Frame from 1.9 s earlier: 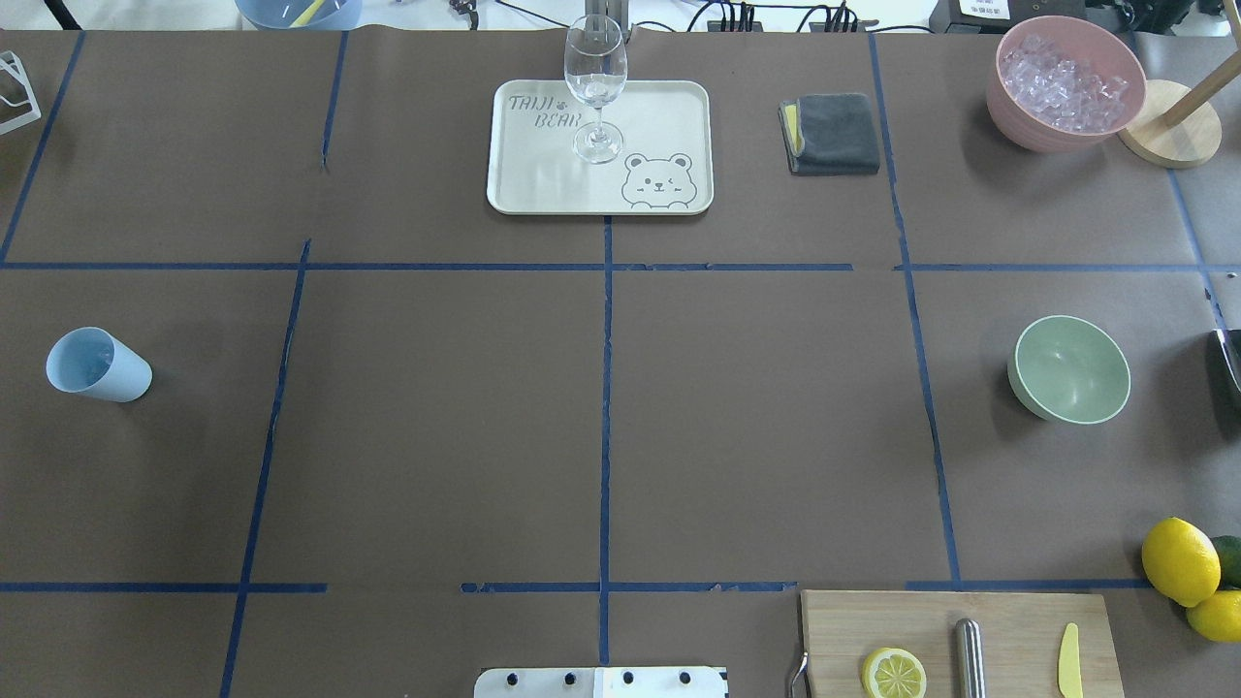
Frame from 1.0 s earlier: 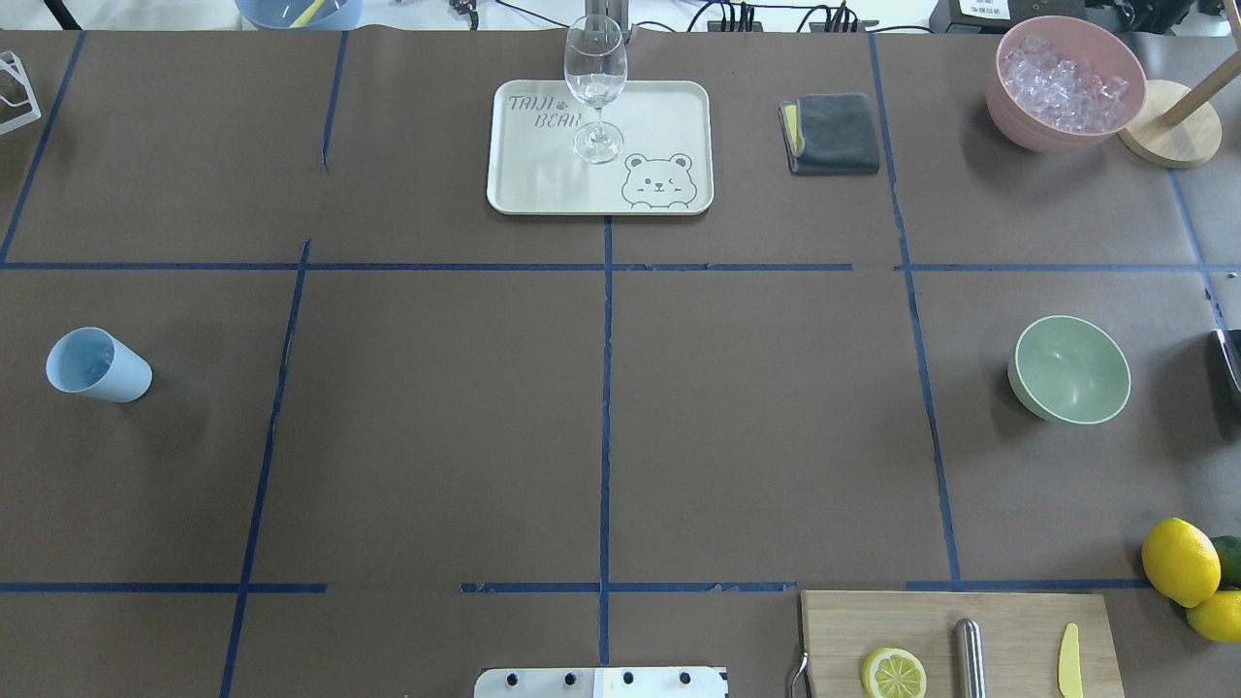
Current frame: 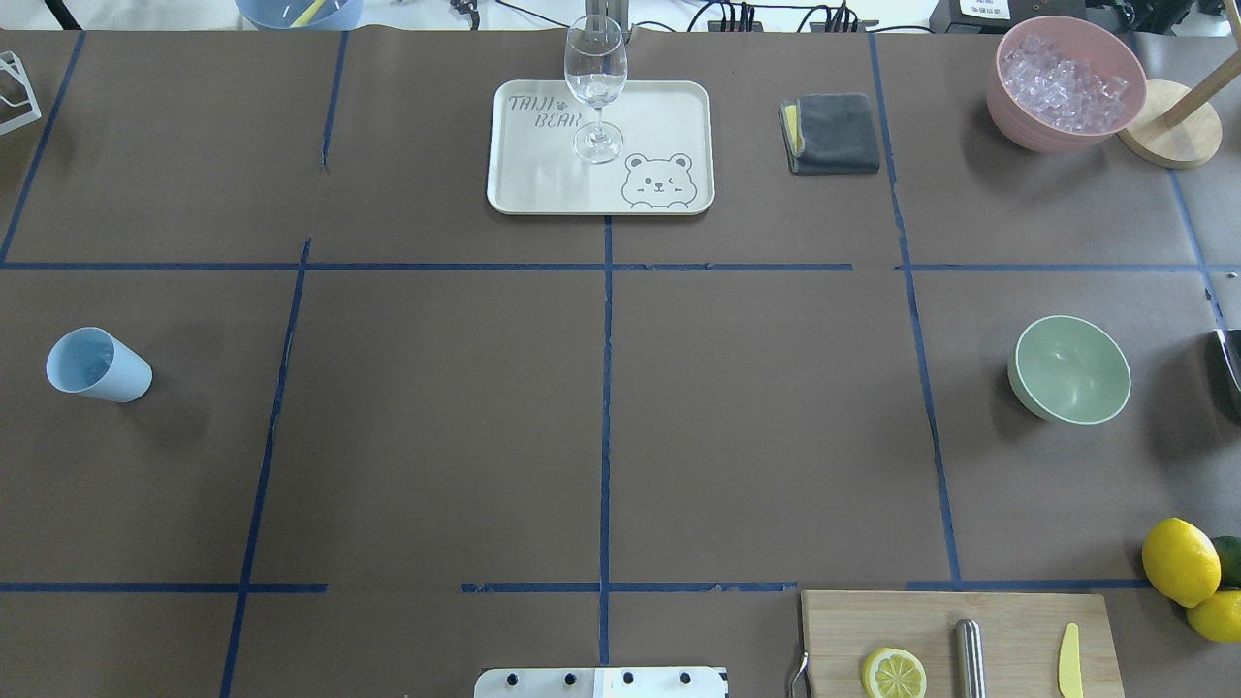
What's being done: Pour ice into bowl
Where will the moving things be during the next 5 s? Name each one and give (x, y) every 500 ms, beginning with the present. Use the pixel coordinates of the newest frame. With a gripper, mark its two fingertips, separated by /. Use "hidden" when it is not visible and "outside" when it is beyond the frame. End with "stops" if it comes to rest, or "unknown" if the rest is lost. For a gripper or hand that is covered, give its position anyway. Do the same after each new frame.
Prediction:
green bowl: (1068, 370) (1068, 370) (1068, 370) (1068, 370) (1065, 373) (1062, 372) (1037, 342) (909, 311) (747, 305) (639, 328) (580, 356)
robot's left gripper: outside outside outside/(22, 302) outside/(17, 305) outside/(9, 311) outside/(13, 311) outside/(70, 370) (15, 412)/(91, 413) (19, 412)/(95, 411) (49, 394)/(123, 392) (64, 386)/(137, 384)
robot's right gripper: outside (1208, 272)/outside (1112, 348)/(1176, 361) (1084, 368)/(1148, 381) (1081, 376)/(1123, 384) (1092, 388)/(1095, 389) (1072, 365)/(1076, 366) (953, 314)/(957, 315) (782, 332)/(786, 334) (692, 354)/(697, 356) (628, 379)/(633, 381)

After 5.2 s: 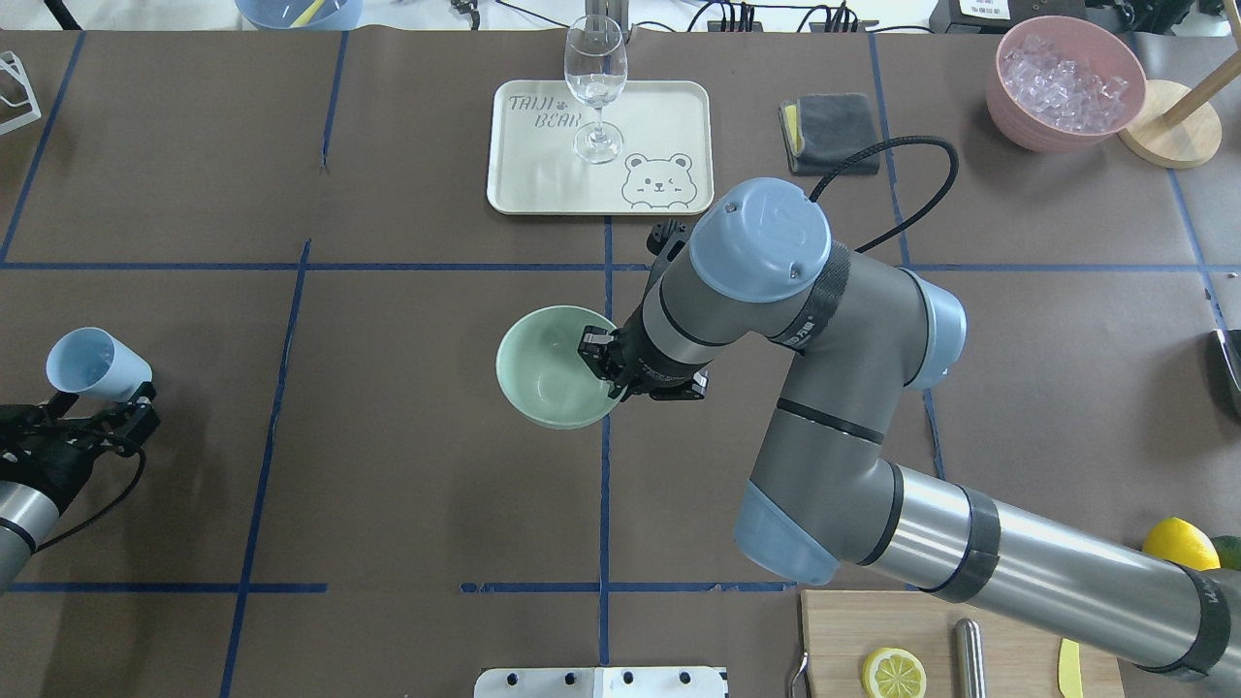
green bowl: (558, 366) (520, 387) (501, 404) (477, 408) (454, 403) (436, 396) stops
light blue cup: (99, 364) (99, 364) (101, 363) (103, 355) (99, 316) (98, 271) (106, 258) (132, 261) (214, 298) (261, 325) (309, 353)
clear ice cubes: hidden hidden hidden hidden hidden hidden hidden (134, 269) (214, 303) (261, 330) (309, 357)
robot's left gripper: (75, 386)/(148, 384) (76, 380)/(149, 377) (70, 363)/(140, 358) (90, 352)/(149, 347) (82, 313)/(136, 310) (82, 264)/(139, 266) (95, 254)/(153, 259) (119, 254)/(179, 263) (197, 283)/(260, 296) (263, 316)/(322, 338) (279, 321)/(328, 350)
robot's right gripper: (612, 391)/(617, 393) (574, 409)/(578, 410) (558, 430)/(562, 431) (529, 429)/(533, 431) (506, 428)/(510, 429) (486, 408)/(491, 409) (453, 386)/(505, 403) (496, 355)/(569, 382) (609, 342)/(679, 370) (644, 348)/(714, 372) (645, 348)/(715, 372)

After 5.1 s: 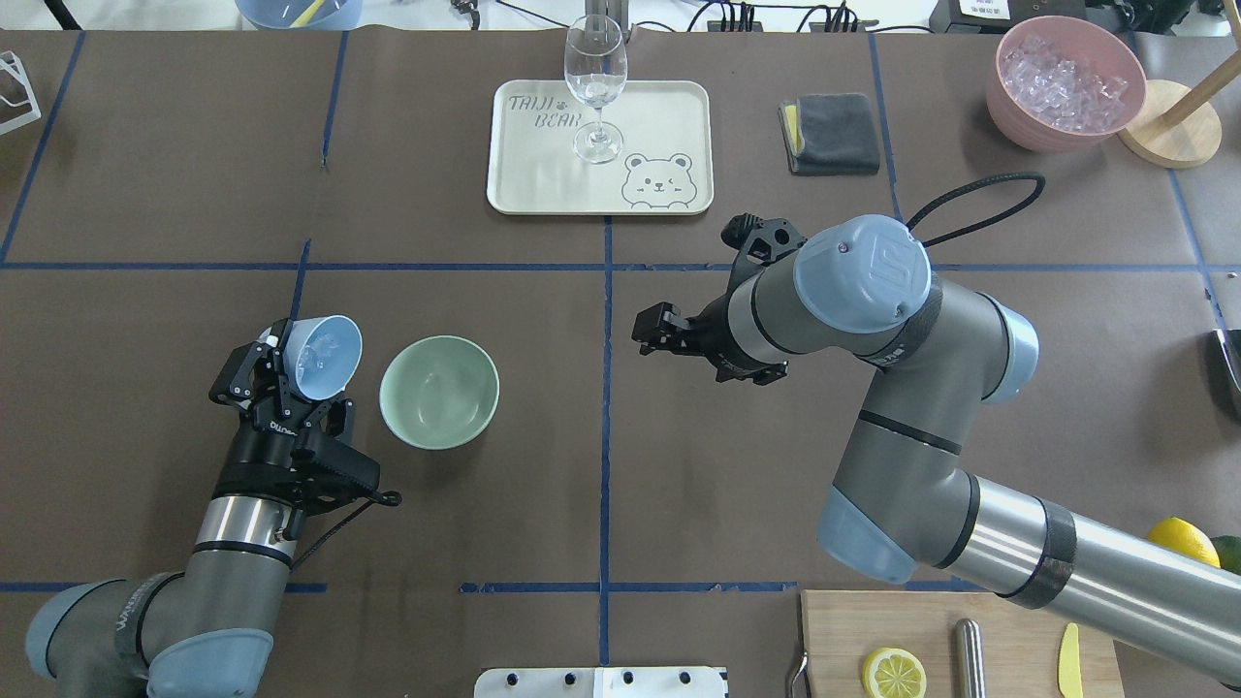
light blue cup: (316, 357) (318, 356) (319, 353) (315, 348) (311, 343) (318, 341) (316, 338) (331, 345) (343, 352) (311, 356) (234, 307)
clear ice cubes: (316, 361) (328, 361) (341, 361) (356, 361) (446, 397) (448, 407) stops
robot's left gripper: (284, 320)/(330, 350) (303, 316)/(331, 348) (312, 316)/(325, 346) (314, 312)/(318, 341) (312, 310)/(310, 336) (319, 308)/(316, 334) (312, 302)/(317, 330) (325, 306)/(338, 339) (337, 313)/(357, 351) (288, 312)/(327, 354) (204, 273)/(258, 312)
robot's right gripper: (645, 348)/(715, 372) (647, 349)/(716, 373) (644, 348)/(714, 373) (643, 348)/(713, 373) (642, 347)/(712, 372) (641, 346)/(711, 371) (637, 347)/(707, 372) (636, 348)/(706, 373) (636, 349)/(706, 374) (632, 354)/(703, 379) (564, 363)/(636, 387)

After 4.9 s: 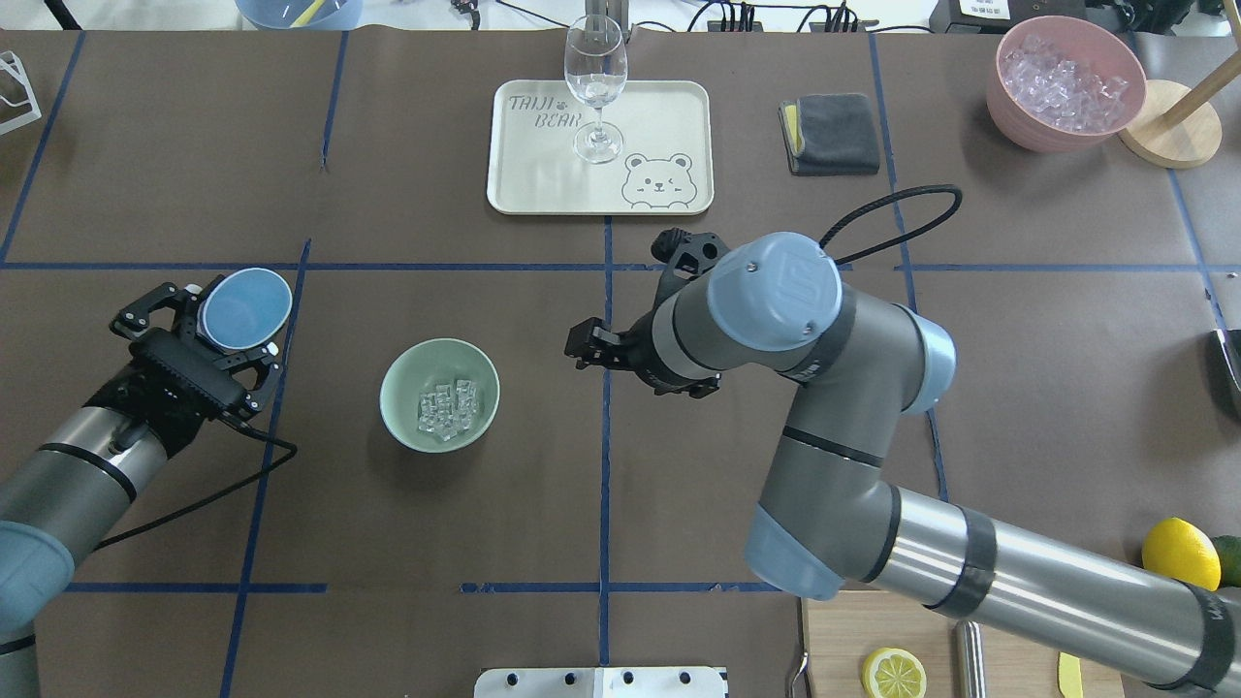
green bowl: (438, 394) (438, 394) (438, 394) (436, 392) (416, 381) (479, 349) (574, 326) (687, 322) (766, 330) (825, 334) (883, 339)
light blue cup: (244, 312) (179, 279) (137, 260) (110, 261) (87, 275) (68, 302) (68, 330) (91, 349) (106, 352) (104, 359) (103, 365)
clear ice cubes: (448, 407) (448, 407) (448, 407) (446, 406) (426, 394) (483, 363) (571, 341) (680, 336) (756, 343) (815, 347) (874, 350)
robot's left gripper: (218, 280)/(271, 320) (157, 262)/(216, 294) (121, 252)/(179, 281) (100, 254)/(154, 282) (79, 269)/(132, 292) (30, 287)/(82, 298) (64, 333)/(114, 337) (86, 343)/(137, 346) (95, 342)/(146, 345) (77, 347)/(139, 351) (66, 346)/(140, 352)
robot's right gripper: (580, 363)/(652, 387) (477, 370)/(550, 392) (455, 391)/(525, 411) (474, 407)/(492, 412) (472, 398)/(476, 399) (515, 363)/(519, 364) (626, 351)/(630, 352) (740, 345)/(744, 347) (808, 350)/(811, 351) (870, 346)/(874, 347) (933, 349)/(937, 350)

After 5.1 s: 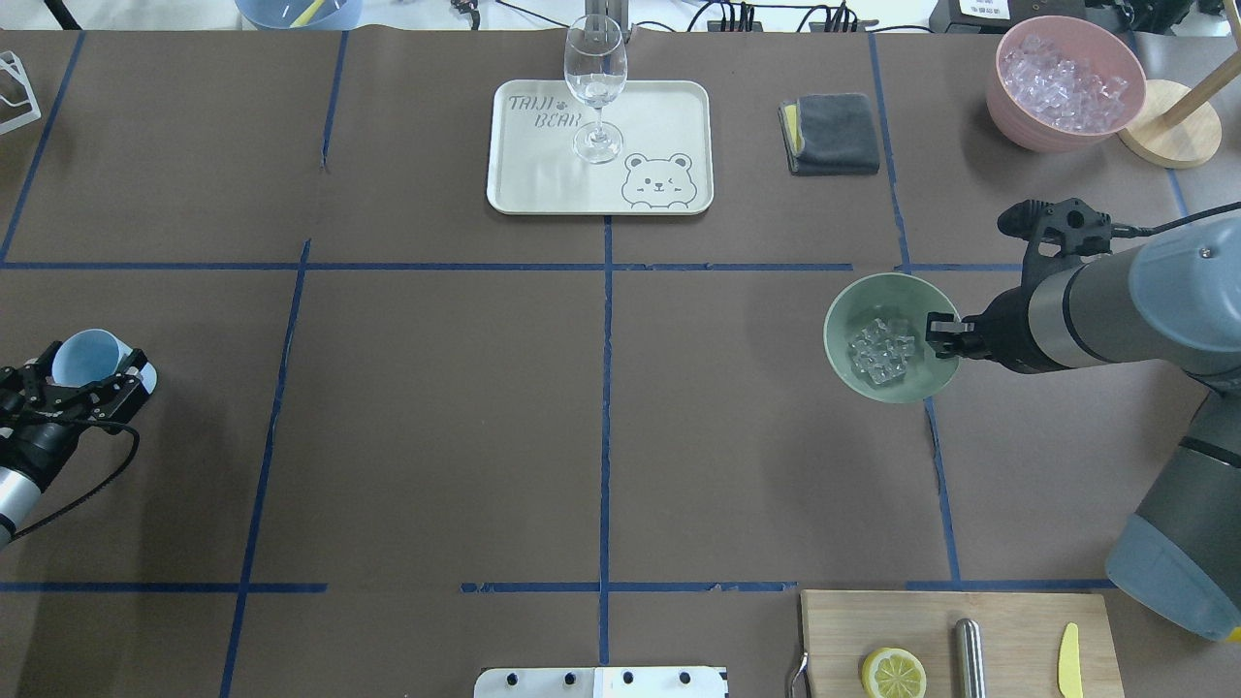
green bowl: (892, 339) (937, 352) (983, 362) (1034, 369) (1086, 376) (1106, 379) stops
clear ice cubes: (882, 351) (926, 363) (971, 374) (1019, 381) (1067, 387) (1085, 390) stops
robot's left gripper: (63, 344)/(138, 352) (45, 338)/(122, 349) (50, 313)/(127, 332) (46, 274)/(123, 301) (1, 205)/(82, 239) outside/(47, 192) outside/(22, 189) outside outside outside outside
robot's right gripper: (939, 350)/(943, 350) (976, 359)/(980, 360) (1033, 368)/(1037, 368) (1118, 368)/(1122, 369) (1146, 377)/(1150, 377) (1140, 376)/(1160, 376) (1202, 338)/outside outside outside outside outside

